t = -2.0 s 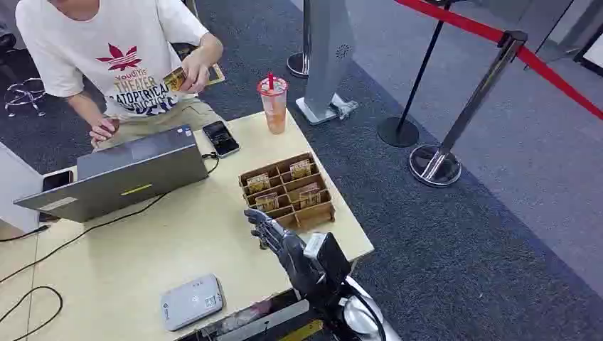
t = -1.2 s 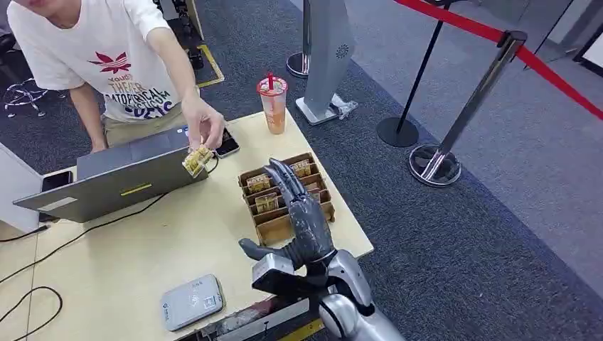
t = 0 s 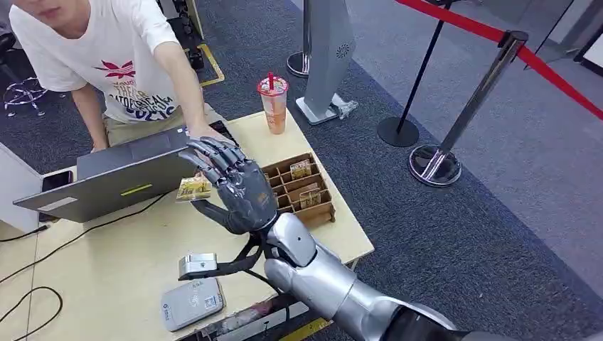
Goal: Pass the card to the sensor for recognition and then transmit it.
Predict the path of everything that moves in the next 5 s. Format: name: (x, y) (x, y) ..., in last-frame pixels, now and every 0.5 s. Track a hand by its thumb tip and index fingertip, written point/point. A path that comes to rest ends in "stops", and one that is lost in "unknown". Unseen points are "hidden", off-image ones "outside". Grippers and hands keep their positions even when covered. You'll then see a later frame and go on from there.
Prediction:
yellow hotel card: (194, 188) (196, 186) (201, 187) (192, 219) (184, 252) (182, 279) (203, 285) (214, 293) (217, 297) (229, 261) (228, 203)
robot hand: (191, 201)/(179, 154) (196, 188)/(190, 182) (200, 184)/(195, 173) (190, 214)/(186, 203) (180, 244)/(177, 233) (176, 269)/(175, 257) (197, 275)/(195, 266) (208, 283)/(206, 275) (212, 286)/(210, 277) (226, 252)/(227, 242) (231, 192)/(229, 182)
human hand on the left: outside outside (122, 120)/(117, 128) (130, 122)/(128, 135) (139, 124)/(139, 142) (144, 124)/(146, 146) (138, 123)/(140, 143) (137, 126)/(141, 146) (141, 128)/(146, 149) stops
human hand on the right: (201, 174)/(212, 179) (208, 167)/(222, 168) (173, 81)/(177, 89) (182, 97)/(188, 102) (192, 113)/(199, 115) (199, 126)/(208, 126) stops

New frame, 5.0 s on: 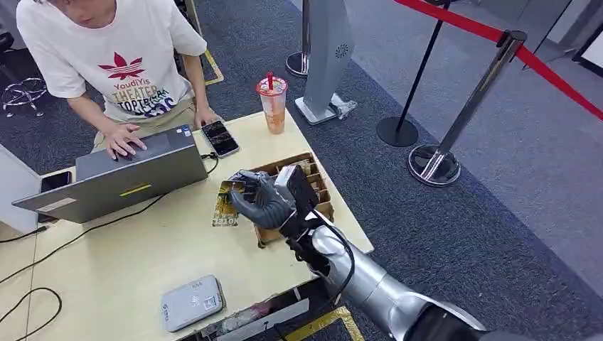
yellow hotel card: (228, 203) (224, 167) (223, 106) (222, 101) (217, 124) (224, 123) (213, 102) (234, 120) (244, 127) stops
robot hand: (231, 192)/(229, 182) (228, 158)/(225, 146) (229, 101)/(223, 88) (222, 97)/(219, 85) (219, 127)/(215, 118) (224, 136)/(224, 115) (227, 152)/(239, 90) (250, 169)/(255, 113) (265, 179)/(263, 143) (278, 192)/(273, 164) (297, 201)/(292, 182)
human hand on the left: (141, 127)/(146, 148) (127, 133)/(124, 146) (118, 125)/(117, 136) (119, 122)/(117, 133) (121, 120)/(120, 130) (130, 118)/(131, 130) (139, 125)/(145, 140) (144, 122)/(149, 140) (147, 120)/(151, 140) (143, 117)/(144, 137) (139, 119)/(140, 137)
human hand on the right: (198, 127)/(207, 127) (182, 100)/(192, 107) (201, 118)/(212, 125) (204, 115)/(217, 121) (205, 122)/(217, 132) (212, 118)/(222, 126) (213, 93)/(220, 97) (235, 113)/(244, 114) (247, 122)/(257, 121) (250, 124)/(258, 124) (221, 125)/(230, 126)

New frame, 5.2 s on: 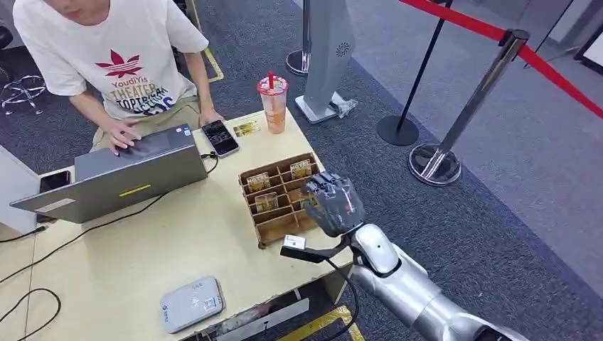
robot hand: (305, 204)/(301, 189) (303, 200)/(296, 177) (301, 198)/(292, 169) (301, 201)/(295, 177) (305, 205)/(300, 182) (309, 208)/(305, 187) (311, 204)/(308, 182) (313, 198)/(310, 177) (310, 193)/(307, 175) (310, 197)/(305, 180) (311, 195)/(307, 186)
human hand on the left: (138, 122)/(140, 138) (124, 135)/(120, 146) (115, 143)/(106, 152) (124, 135)/(119, 143) (133, 130)/(132, 143) (142, 125)/(144, 145) (141, 124)/(144, 143) (140, 122)/(143, 141) (147, 121)/(148, 143) (139, 123)/(141, 145) (134, 122)/(138, 147)

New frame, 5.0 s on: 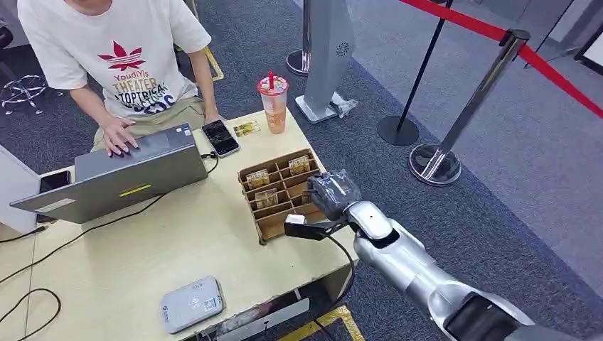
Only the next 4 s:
yellow hotel card: (312, 194) (313, 191) (313, 179) (311, 160) (306, 137) hidden hidden hidden (223, 117)
wooden card organizer: (285, 194) (285, 194) (283, 189) (280, 184) stops
robot hand: (311, 195)/(307, 186) (311, 195)/(308, 183) (312, 182)/(310, 170) (312, 164)/(307, 153) (307, 141)/(299, 131) (277, 109)/(269, 99) (251, 90)/(243, 80) (249, 102)/(235, 79) (254, 115)/(232, 74)
human hand on the left: (134, 122)/(138, 147) (134, 122)/(139, 145) (123, 124)/(121, 139) (112, 138)/(105, 146) outside outside outside outside outside
human hand on the right: (204, 124)/(214, 125) (204, 124)/(214, 125) (204, 124)/(214, 125) (204, 124)/(214, 125) (195, 112)/(202, 115) (215, 112)/(223, 121) (228, 113)/(236, 125) (221, 114)/(228, 118) (220, 117)/(227, 112)

